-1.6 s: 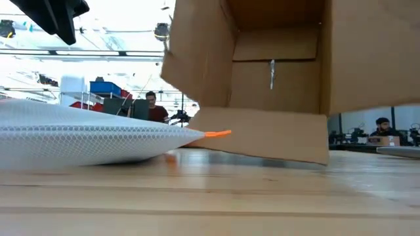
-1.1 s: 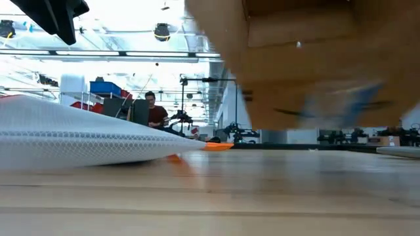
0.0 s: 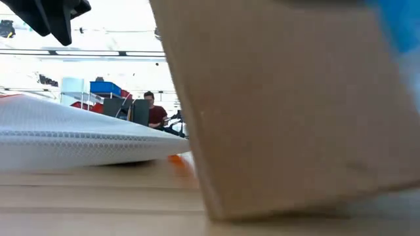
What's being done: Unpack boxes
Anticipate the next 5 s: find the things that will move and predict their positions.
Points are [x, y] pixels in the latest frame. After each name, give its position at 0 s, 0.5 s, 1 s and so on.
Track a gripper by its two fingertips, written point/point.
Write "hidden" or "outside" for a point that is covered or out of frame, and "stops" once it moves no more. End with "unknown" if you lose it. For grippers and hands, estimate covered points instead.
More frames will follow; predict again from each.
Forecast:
cardboard box with blue tape: [308, 88] [317, 88] [326, 88] [335, 88] [335, 88] [315, 85] [315, 88] [325, 88] [325, 92] stops

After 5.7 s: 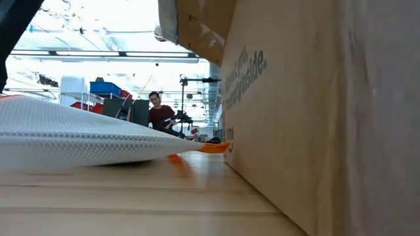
cardboard box with blue tape: [322, 98] [322, 98] [322, 98] [322, 98] [322, 96] [318, 83] [297, 71] [301, 67] [322, 58] [325, 64] [330, 76]
white mesh pouch with orange zipper: [75, 134] [75, 134] [75, 134] [75, 134] [75, 134] [70, 134] [62, 134] stops

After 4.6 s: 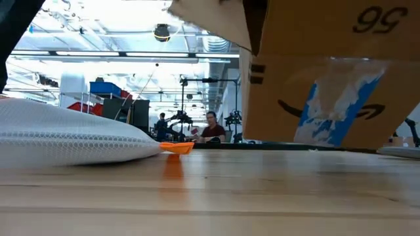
cardboard box with blue tape: [325, 66] [331, 79] [328, 85] [327, 83] [326, 81] [325, 79] [332, 81] [335, 82] [319, 85] [304, 88] [304, 88]
left gripper: outside outside outside outside outside [251, 49]/[259, 52] outside [110, 7]/[117, 12] outside outside outside
right gripper: outside [285, 121]/[315, 125] [295, 131]/[325, 131] outside outside outside outside outside outside outside outside

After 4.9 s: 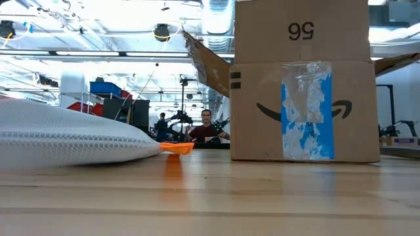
cardboard box with blue tape: [304, 88] [304, 88] [303, 89] [303, 89] [303, 89] [303, 89] [303, 89] [291, 94] [276, 95] stops
white mesh pouch with orange zipper: [60, 134] [60, 134] [114, 127] [114, 130] [112, 131] [112, 141] [115, 141] [125, 130] [125, 134] [128, 132] [128, 132]
green and white charger plug: hidden hidden hidden hidden [50, 4] [14, 90] [120, 132] [187, 104] [200, 130] [193, 149] [193, 149]
small blue and white carton: hidden hidden [13, 137] [16, 137] [16, 137] [16, 138] [21, 139] [43, 144] [60, 146] [68, 146] [68, 146]
grey plastic-wrapped bundle: hidden hidden [56, 133] [62, 133] [64, 132] [59, 135] [69, 137] [105, 136] [115, 137] stops
black power adapter with cable: hidden hidden [75, 147] [83, 147] [85, 147] [87, 148] [95, 148] [151, 146] [152, 146] stops
left gripper: outside outside [115, 82]/[128, 73] [57, 48]/[77, 45] [38, 75]/[56, 69] [43, 47]/[59, 50] [68, 41]/[80, 41] [79, 35]/[93, 37] [86, 41]/[101, 42] [76, 45]/[94, 45] [23, 59]/[49, 64]
right gripper: outside outside outside outside [3, 10]/[30, 28] [0, 98]/[0, 126] [87, 143]/[118, 159] [162, 113]/[190, 128] [182, 153]/[205, 151] [146, 106]/[207, 128] [196, 48]/[261, 87]

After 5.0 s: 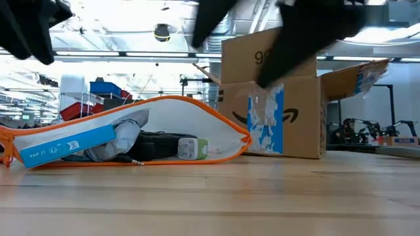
white mesh pouch with orange zipper: [128, 132] [127, 133] [126, 134] [124, 134] [123, 135] [122, 134] [121, 134] [120, 134] [119, 134] [118, 133] [108, 117]
green and white charger plug: [193, 149] [192, 149] [191, 149] [189, 149] [188, 149] [187, 149] [186, 149] stops
small blue and white carton: [68, 146] [64, 146] [60, 146] [56, 145] [53, 145] [51, 144] [50, 144] [49, 145] [58, 139] [74, 130] [80, 97]
grey plastic-wrapped bundle: [116, 137] [115, 137] [113, 137] [111, 136] [109, 136] [108, 137] [107, 137] [107, 137] [109, 136] [112, 135] [112, 124]
black power adapter with cable: [155, 146] [154, 146] [153, 146] [151, 146] [150, 146] [149, 146] [148, 146] [148, 146] [148, 146] [149, 147] [141, 144]
left gripper: [23, 59]/[49, 64] [17, 87]/[38, 89] [10, 115]/[28, 113] [5, 139]/[20, 134] [4, 147]/[20, 141] [3, 148]/[17, 143] [2, 146]/[16, 141] [4, 146]/[21, 141] [4, 139]/[17, 135] [1, 129]/[6, 125] [0, 95]/[1, 92]
right gripper: [196, 48]/[261, 87] [253, 47]/[307, 80] [311, 46]/[354, 73] [356, 44]/[390, 68] [349, 44]/[385, 69] [342, 47]/[379, 70] [339, 52]/[374, 70] [343, 53]/[376, 70] [344, 55]/[375, 69] [343, 57]/[371, 69] [336, 60]/[360, 66]

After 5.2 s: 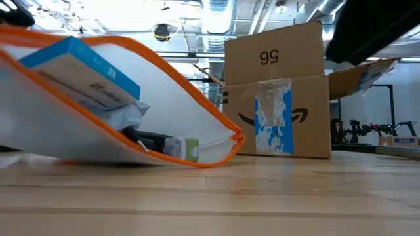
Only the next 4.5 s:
white mesh pouch with orange zipper: [102, 107] [98, 95] [97, 93] [95, 91] [95, 90] [97, 82] [102, 75] [118, 75] stops
green and white charger plug: [182, 149] [189, 150] [187, 150] [185, 150] [185, 148] [197, 121] [212, 94] [240, 71] [240, 71] [244, 75]
small blue and white carton: [80, 77] [94, 78] [90, 78] [87, 79] [88, 80] [77, 50] [65, 28] [43, 36] stops
grey plastic-wrapped bundle: [112, 117] [125, 121] [123, 122] [120, 122] [120, 121] [123, 94] [126, 68] [135, 49] stops
black power adapter with cable: [135, 143] [138, 144] [136, 145] [135, 145] [134, 144] [121, 131] [114, 122] [128, 128] stops
right gripper: [331, 60]/[353, 64] [259, 76]/[265, 81] [228, 112]/[228, 125] [197, 147]/[192, 169] [182, 151]/[176, 174] [198, 109]/[197, 128] [215, 63]/[218, 76] [233, 0]/[240, 2] outside outside

